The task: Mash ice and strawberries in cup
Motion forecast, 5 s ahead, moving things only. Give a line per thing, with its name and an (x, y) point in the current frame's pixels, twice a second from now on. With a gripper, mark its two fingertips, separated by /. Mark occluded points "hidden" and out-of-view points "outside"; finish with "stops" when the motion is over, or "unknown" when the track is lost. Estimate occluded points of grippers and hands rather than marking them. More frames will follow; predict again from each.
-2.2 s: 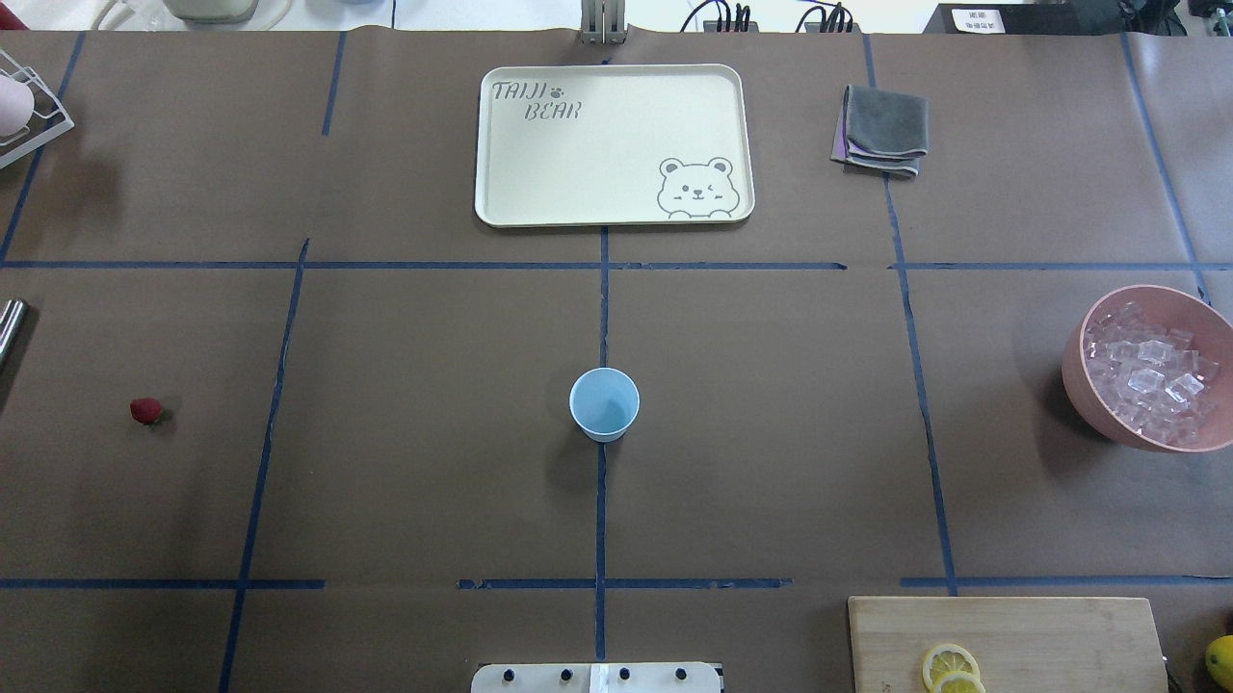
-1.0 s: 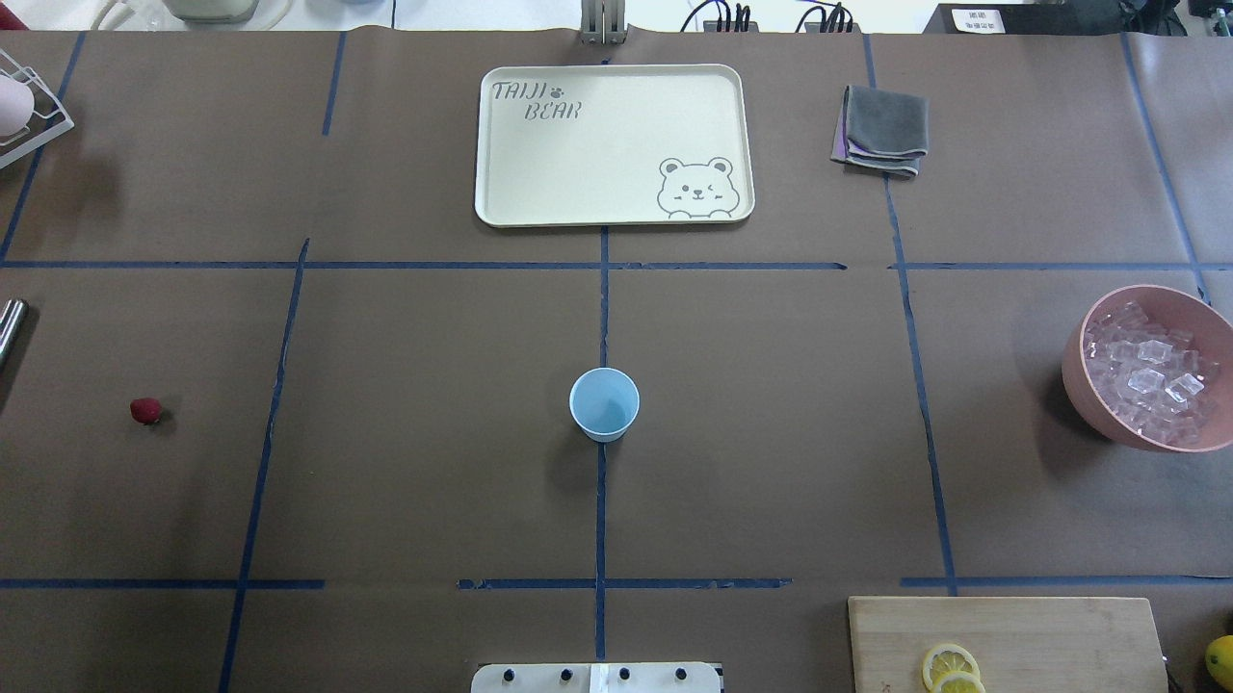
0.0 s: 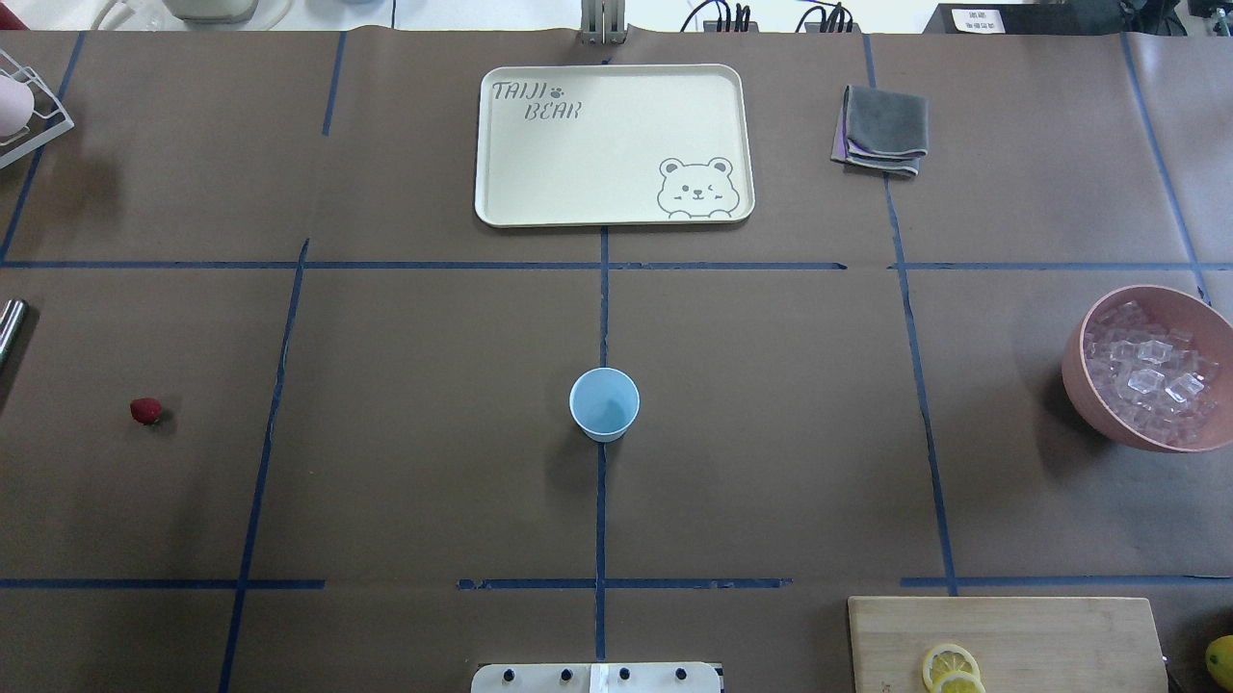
robot's right gripper: outside outside (1225, 384)/outside (1202, 399)/outside (1179, 398)/(1210, 374) (1182, 404)/(1211, 381) (1180, 409)/(1208, 388) (1179, 412)/(1206, 391) (1181, 411)/(1205, 393) (1191, 405)/(1203, 396) outside

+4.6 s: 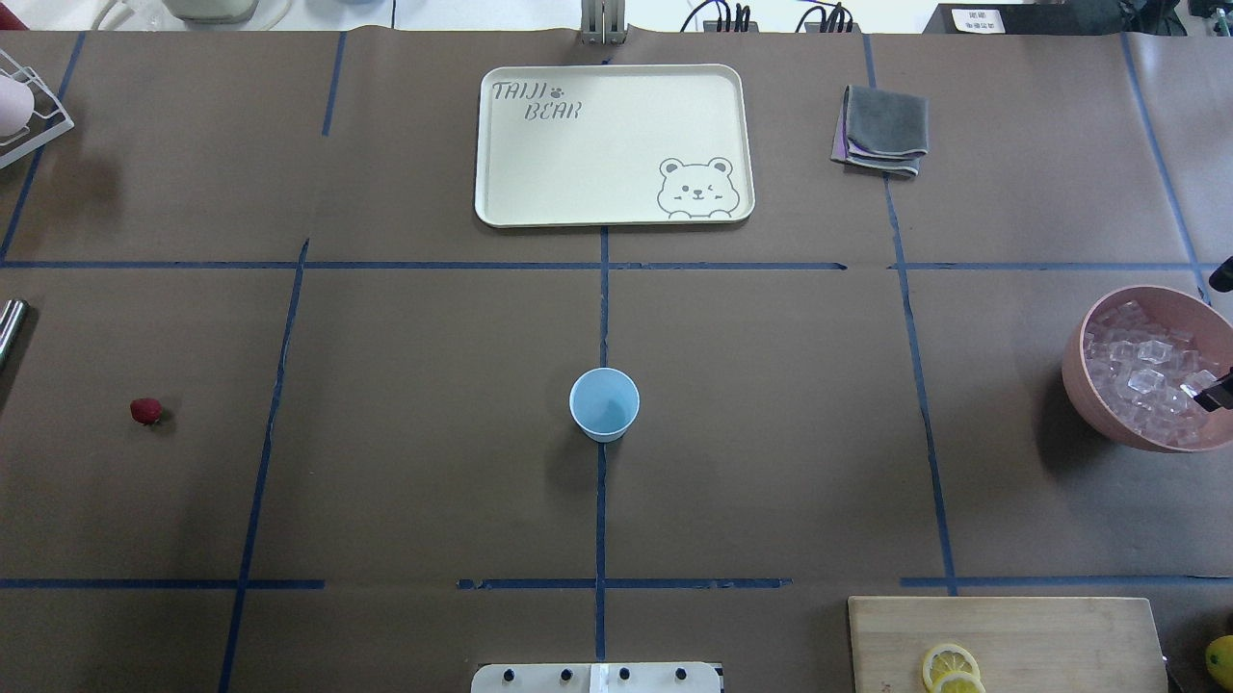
clear ice cube: (1198, 383) hidden hidden (1129, 216) (912, 300) (736, 368) (653, 396) (629, 400) (605, 404) stops
robot's right gripper: (1201, 405)/(1213, 396) outside outside (1118, 235)/(1135, 228) (875, 298)/(895, 293) (708, 383)/(729, 380) (626, 399)/(646, 395) (592, 401)/(611, 397) (594, 409)/(613, 405) (580, 413)/(628, 403) (569, 394)/(650, 380)

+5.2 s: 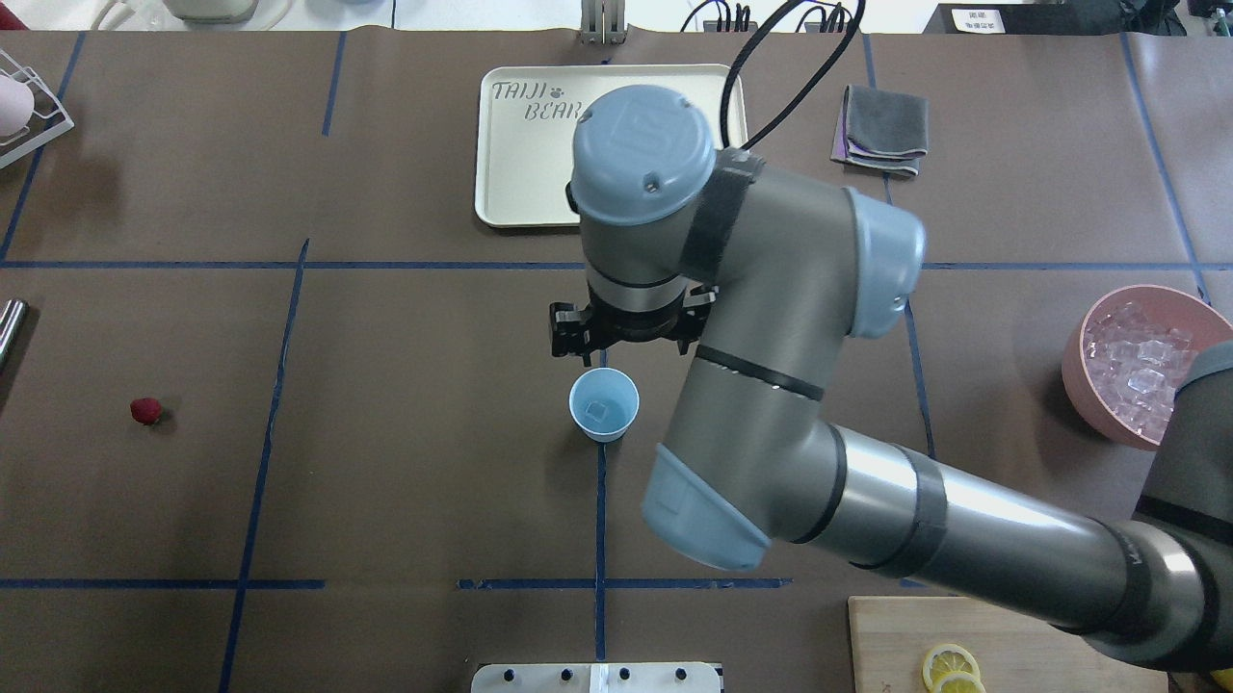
robot's right gripper: (587, 366)/(672, 354) (767, 290)/(861, 288) (948, 302)/(1041, 297) (1098, 323)/(1189, 330) (1133, 340)/(1220, 352) (1129, 353)/(1213, 366) (1110, 372)/(1191, 381) (1117, 379)/(1187, 387) (1122, 382)/(1181, 389) (1127, 384)/(1174, 390) (1124, 386)/(1169, 392)

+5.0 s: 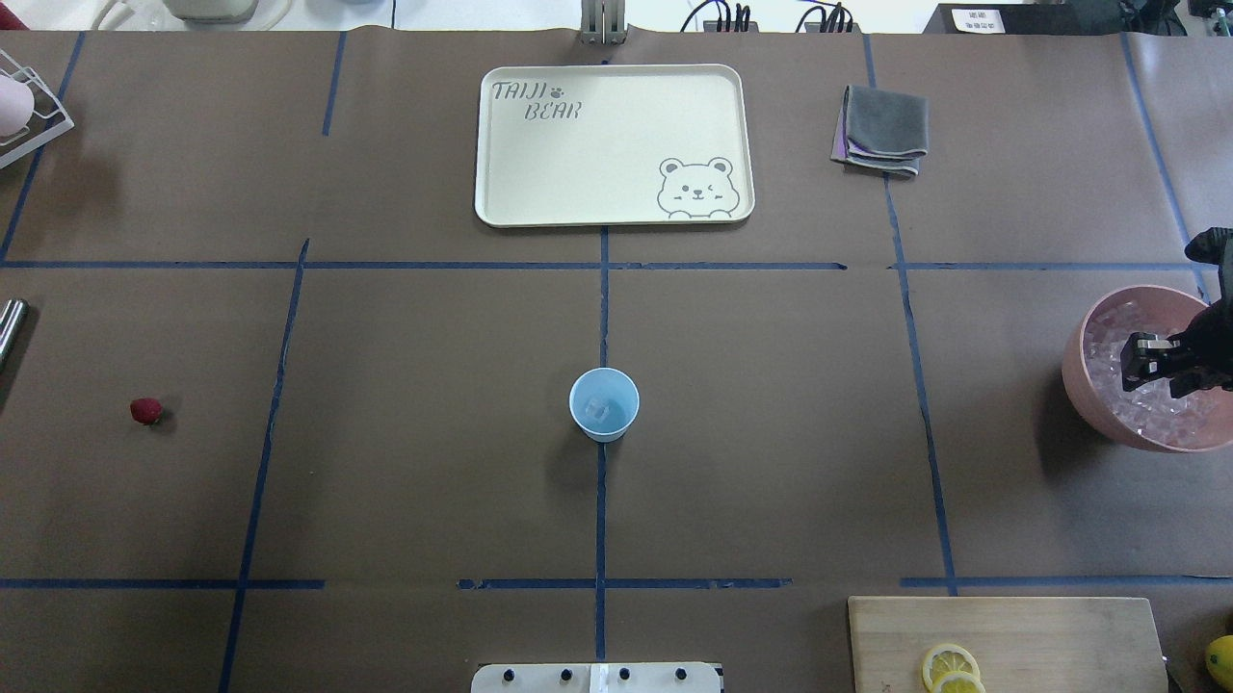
clear ice cube: (1144, 381) (1149, 375) (1155, 354) (1071, 333) (892, 314) (784, 325) (610, 381) (591, 395) (597, 402) (604, 410) (609, 416)
robot's right gripper: (1124, 386)/(1169, 392) (1129, 387)/(1159, 391) (1142, 366)/(1163, 369) (1080, 307)/(1103, 309) (873, 312)/(897, 312) (683, 348)/(705, 349) (580, 390)/(601, 392) (587, 403)/(607, 405) (592, 406)/(617, 408) (570, 389)/(647, 396) (630, 313)/(719, 324)

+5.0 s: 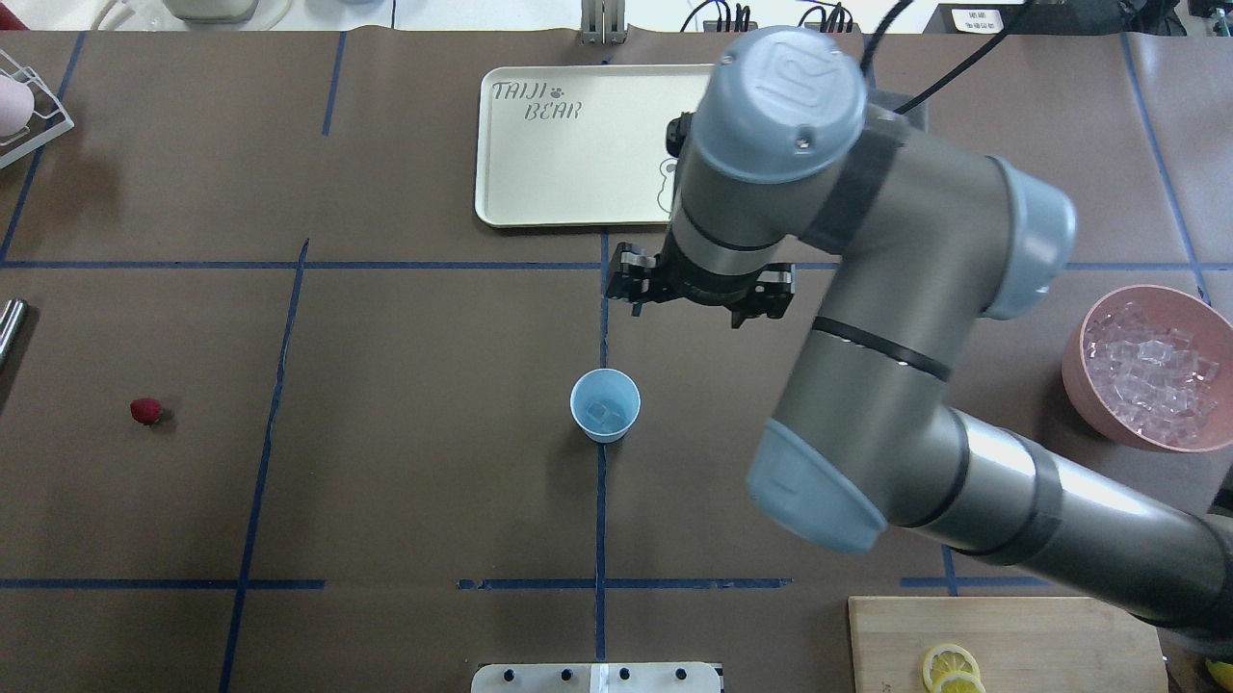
robot's right gripper: (637, 311)/(726, 321) (815, 277)/(907, 280) (973, 261)/(1067, 265) (1103, 280)/(1193, 287) (1135, 316)/(1217, 324) (1141, 331)/(1216, 338) (1135, 336)/(1189, 341) (1127, 345)/(1179, 349) stops

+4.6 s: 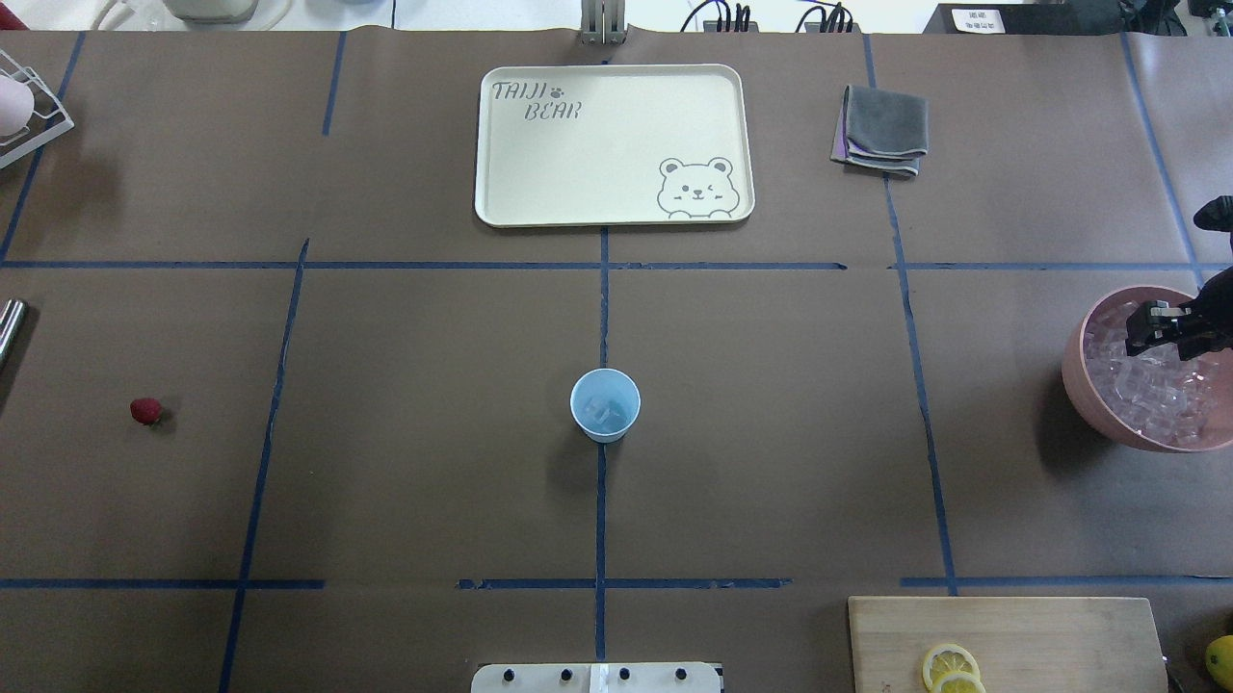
clear ice cube: (1154, 352) (1153, 350) (1153, 347) (1152, 345) (1123, 298) (976, 281) (844, 320) (679, 372) (613, 395) (600, 402) (602, 407)
robot's right gripper: (1129, 351)/(1178, 354) (1124, 354)/(1173, 357) (1129, 356)/(1162, 358) (1134, 345)/(1157, 346) (1121, 300)/(1146, 301) (959, 286)/(984, 285) (770, 344)/(795, 343) (638, 384)/(663, 385) (596, 399)/(620, 401) (591, 401)/(614, 403) (581, 400)/(625, 402)

